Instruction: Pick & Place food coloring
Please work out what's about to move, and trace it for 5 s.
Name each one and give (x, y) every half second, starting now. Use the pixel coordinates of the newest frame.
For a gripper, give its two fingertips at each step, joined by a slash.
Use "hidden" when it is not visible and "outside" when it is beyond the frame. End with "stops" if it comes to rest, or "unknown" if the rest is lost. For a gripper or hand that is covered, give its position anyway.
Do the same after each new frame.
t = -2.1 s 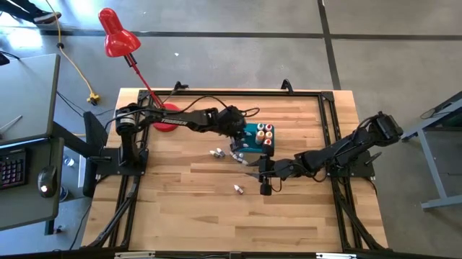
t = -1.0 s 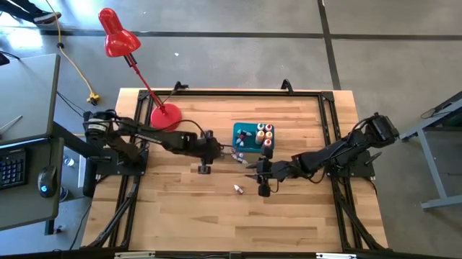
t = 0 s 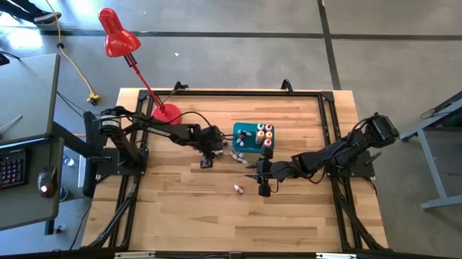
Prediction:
teal plastic basket: (253, 137) (257, 136) (261, 135) stops
small food coloring bottle: (217, 152) (231, 144) (244, 136) (253, 132) stops
robot's left gripper: (217, 151)/(217, 157) (220, 153)/(220, 154) (240, 137)/(241, 139) (251, 127)/(252, 130) (238, 120)/(240, 128) (221, 141)/(222, 147) (223, 134)/(225, 140) (229, 134)/(231, 140) (226, 135)/(229, 141) (227, 137)/(227, 139) (227, 136)/(227, 137)
robot's right gripper: (246, 175)/(246, 169) (246, 175)/(246, 169) (246, 175)/(246, 168) (247, 169)/(248, 162) (261, 165)/(263, 158) stops

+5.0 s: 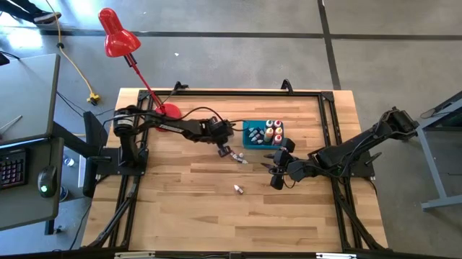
robot's left gripper: (227, 136)/(227, 137) (246, 133)/(246, 134) (251, 130)/(253, 135) (227, 122)/(228, 131) (209, 145)/(211, 154) (201, 148)/(204, 156) stops
robot's right gripper: (261, 164)/(264, 157) (261, 164)/(263, 158) (261, 167)/(263, 160) (260, 168)/(262, 161) (243, 182)/(243, 175) (235, 193)/(237, 187) (234, 191)/(237, 185) (239, 192)/(240, 186) (245, 199)/(244, 192) (249, 196)/(248, 190) (249, 195)/(249, 188)

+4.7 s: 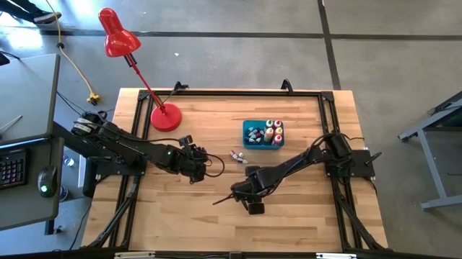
robot's left gripper: (201, 150)/(204, 158) (201, 150)/(204, 158) (201, 150)/(204, 158) (201, 150)/(204, 158) (202, 149)/(204, 157) (204, 150)/(207, 158) (204, 150)/(207, 158) (228, 156)/(227, 164) (237, 151)/(235, 159) (236, 154)/(233, 161) (233, 157)/(233, 159)
robot's right gripper: (250, 196)/(249, 190) (248, 194)/(248, 188) (244, 197)/(243, 190) (246, 195)/(246, 191) (250, 163)/(250, 160) (257, 132)/(257, 128) (256, 131)/(256, 124) (260, 131)/(261, 125) (258, 154)/(258, 150) (273, 154)/(273, 149) (274, 153)/(274, 149)

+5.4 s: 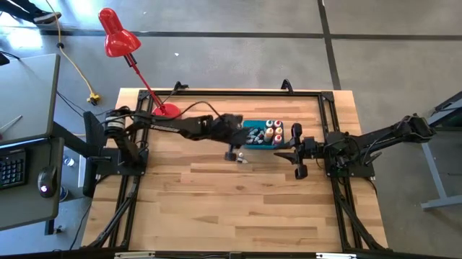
small food coloring bottle: (240, 156) (240, 156) (240, 156) (240, 156) (240, 156) (240, 156) (240, 156) (240, 156) (245, 151) (249, 142) (251, 135)
robot's left gripper: (248, 141)/(248, 143) (255, 130)/(255, 135) (246, 136)/(244, 144) (219, 151)/(218, 159) (239, 157)/(239, 164) (241, 152)/(243, 159) (241, 148)/(243, 155) (240, 149)/(243, 156) (246, 150)/(247, 152) (255, 135)/(257, 139) (252, 130)/(254, 133)

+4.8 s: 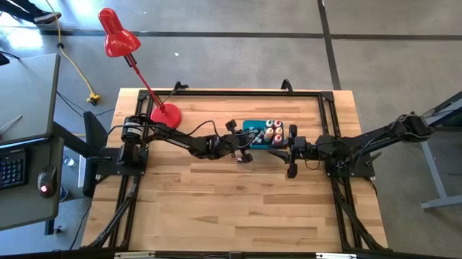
small food coloring bottle: (243, 160) (243, 160) (243, 160) (243, 160) (243, 160) (243, 160) hidden hidden (242, 160) (231, 159) (223, 160)
robot's left gripper: (254, 132)/(255, 136) (250, 128)/(252, 131) (252, 131)/(254, 134) (254, 132)/(256, 137) (238, 134)/(239, 141) (215, 118)/(218, 124) (199, 121)/(202, 129) (197, 120)/(199, 128) stops
robot's right gripper: (268, 151)/(268, 147) (268, 151)/(268, 147) (268, 151)/(268, 147) (268, 151)/(268, 147) (266, 155)/(266, 151) (247, 163)/(247, 157) (235, 164)/(237, 158) (245, 165)/(247, 160) (243, 166)/(245, 160) (245, 164)/(245, 163) (234, 169)/(234, 167)

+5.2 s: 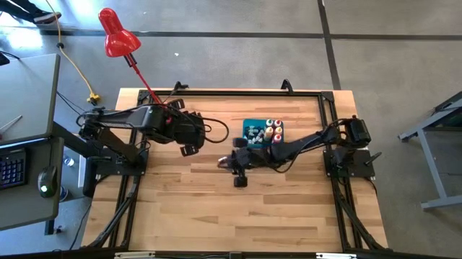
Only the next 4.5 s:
small food coloring bottle: (222, 160) hidden hidden hidden hidden hidden (257, 138) stops
robot's left gripper: (193, 119)/(195, 127) (188, 117)/(190, 124) (188, 117)/(190, 124) (188, 117)/(190, 124) (187, 117)/(190, 124) (187, 117)/(189, 125) (167, 123)/(171, 129) (182, 145)/(182, 152) stops
robot's right gripper: (225, 167)/(225, 162) (221, 165)/(220, 158) (223, 163)/(222, 158) (224, 142)/(224, 139) (252, 127)/(253, 123) (248, 124)/(250, 117) (272, 137)/(273, 129) (287, 150)/(287, 143) stops

